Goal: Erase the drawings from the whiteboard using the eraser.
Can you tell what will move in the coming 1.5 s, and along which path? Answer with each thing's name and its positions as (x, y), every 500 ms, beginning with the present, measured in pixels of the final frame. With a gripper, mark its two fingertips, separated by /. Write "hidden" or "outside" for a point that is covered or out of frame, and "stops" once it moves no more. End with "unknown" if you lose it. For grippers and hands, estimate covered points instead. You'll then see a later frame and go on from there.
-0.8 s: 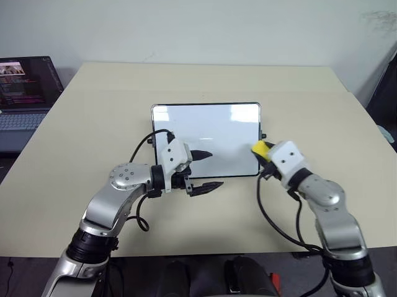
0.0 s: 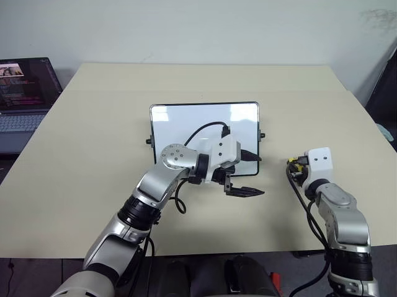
left gripper: (262, 160)/(265, 192) (213, 154)/(227, 175) (165, 148)/(189, 158) (128, 158)/(158, 158)
right gripper: (290, 167)/(300, 157) (282, 165)/(299, 157) (274, 163)/(298, 156) (280, 170)/(306, 165)

